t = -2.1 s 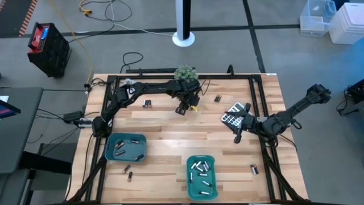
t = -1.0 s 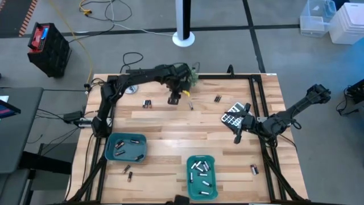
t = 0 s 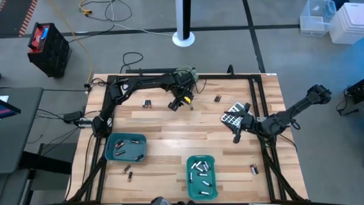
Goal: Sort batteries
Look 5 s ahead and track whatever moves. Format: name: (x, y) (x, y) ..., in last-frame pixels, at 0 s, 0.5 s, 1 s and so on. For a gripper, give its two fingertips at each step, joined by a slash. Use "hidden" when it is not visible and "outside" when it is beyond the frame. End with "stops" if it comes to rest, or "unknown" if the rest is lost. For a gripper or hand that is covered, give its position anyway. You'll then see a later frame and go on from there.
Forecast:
silver and black battery: (191, 106) (191, 106) (191, 105) hidden hidden hidden hidden hidden hidden hidden (207, 171)
robot's left gripper: (187, 101)/(184, 106) (191, 101)/(188, 105) (188, 100)/(186, 105) (172, 91)/(171, 96) (160, 95)/(160, 100) (159, 100)/(159, 105) (159, 104)/(159, 108) (160, 104)/(160, 108) (160, 105)/(160, 109) (159, 108)/(160, 113) (165, 113)/(166, 118)
robot's right gripper: (222, 120)/(225, 111) (219, 117)/(222, 109) (210, 113)/(214, 106) (194, 109)/(199, 103) (188, 109)/(193, 104) (189, 107)/(194, 103) (192, 108)/(195, 105) (193, 108)/(193, 108) (188, 109)/(188, 108) (204, 152)/(204, 151) (208, 172)/(207, 167)

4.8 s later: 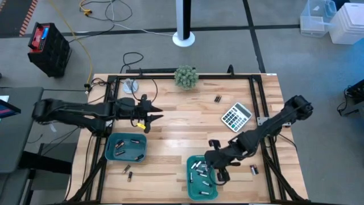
silver and black battery: (205, 168) (209, 175) stops
robot's left gripper: (163, 111)/(163, 115) (166, 114)/(166, 119) (157, 129)/(157, 133) (144, 151)/(144, 155) (132, 176)/(135, 184) (125, 184)/(131, 190) (126, 181)/(132, 186) (124, 175)/(131, 179) (126, 176)/(133, 180) (129, 178)/(133, 180) (130, 180)/(132, 181)
robot's right gripper: (208, 167)/(207, 165) (209, 175)/(208, 166) (204, 155)/(203, 145) (202, 145)/(202, 135) (201, 132)/(202, 123) (198, 127)/(199, 118) (199, 130)/(200, 121) (200, 134)/(200, 125) (200, 134)/(200, 125) (199, 134)/(200, 125) (199, 130)/(199, 121)

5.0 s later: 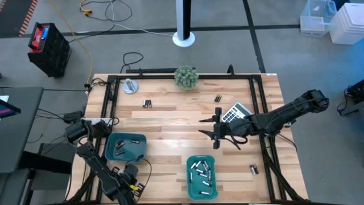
robot's left gripper: (130, 180)/(132, 181) (136, 184)/(138, 186) (134, 158)/(135, 159) (132, 149)/(137, 152) (132, 154)/(139, 159) (153, 141)/(158, 145) (165, 126)/(165, 126) (193, 132)/(193, 132) (210, 116)/(210, 116) (180, 108)/(180, 108) (157, 94)/(157, 94)
robot's right gripper: (199, 130)/(199, 121) (198, 127)/(199, 118) (198, 124)/(199, 115) (198, 124)/(199, 115) (198, 128)/(198, 119) (196, 129)/(196, 120) (194, 113)/(195, 104) (194, 109)/(196, 100) (208, 100)/(211, 93) (215, 94)/(220, 88) (211, 94)/(216, 89)

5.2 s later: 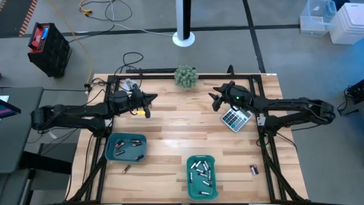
copper and black battery: hidden hidden hidden hidden hidden hidden hidden hidden (200, 101) (184, 110) (156, 127)
robot's left gripper: (158, 95)/(158, 95) (158, 96)/(158, 96) (158, 97)/(158, 97) (158, 97)/(158, 97) (158, 97)/(158, 97) (158, 97)/(158, 97) (158, 97)/(158, 97) (158, 97)/(158, 97) (158, 97)/(158, 97) (157, 96)/(157, 96) (150, 99)/(150, 99)
robot's right gripper: (209, 93)/(213, 88) (214, 96)/(219, 92) (217, 98)/(223, 95) (218, 98)/(224, 95) (217, 99)/(223, 96) (219, 101)/(224, 98) (222, 101)/(223, 100) (222, 101)/(223, 100) (211, 100)/(212, 99) (188, 113)/(188, 112) (158, 128)/(158, 127)

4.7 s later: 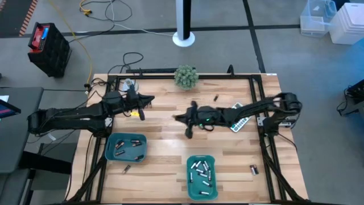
copper and black battery: (173, 117) (144, 133) (139, 144) (138, 148) stops
robot's left gripper: (155, 97)/(155, 97) (148, 99)/(148, 99) (147, 101)/(147, 101) (148, 102)/(148, 102) (146, 103)/(146, 103) (144, 99)/(144, 100) (144, 99)/(146, 100) (143, 102)/(145, 103) (141, 104)/(143, 105) stops
robot's right gripper: (177, 118)/(177, 118) (147, 135)/(147, 134) (137, 148)/(137, 144) (140, 147)/(139, 138) (149, 131)/(149, 123) (177, 112)/(179, 104) (188, 108)/(190, 100) stops

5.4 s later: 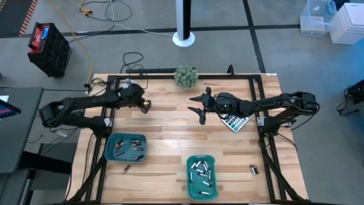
silver and black battery: hidden hidden (189, 140) (195, 159) (197, 174) (195, 178) stops
robot's left gripper: (144, 100)/(145, 100) (165, 109)/(165, 110) (184, 135)/(184, 137) (196, 160)/(195, 161) (198, 169)/(196, 172) (200, 159)/(197, 163) (188, 134)/(187, 137) (164, 113)/(165, 116) (158, 112)/(158, 114) stops
robot's right gripper: (188, 107)/(190, 99) (193, 101)/(195, 92) (203, 99)/(205, 89) (209, 101)/(211, 91) (208, 105)/(210, 95) (209, 99)/(212, 90) (209, 91)/(215, 87) (212, 95)/(218, 93) (211, 98)/(218, 96) (212, 99)/(215, 98) (212, 99)/(212, 99)

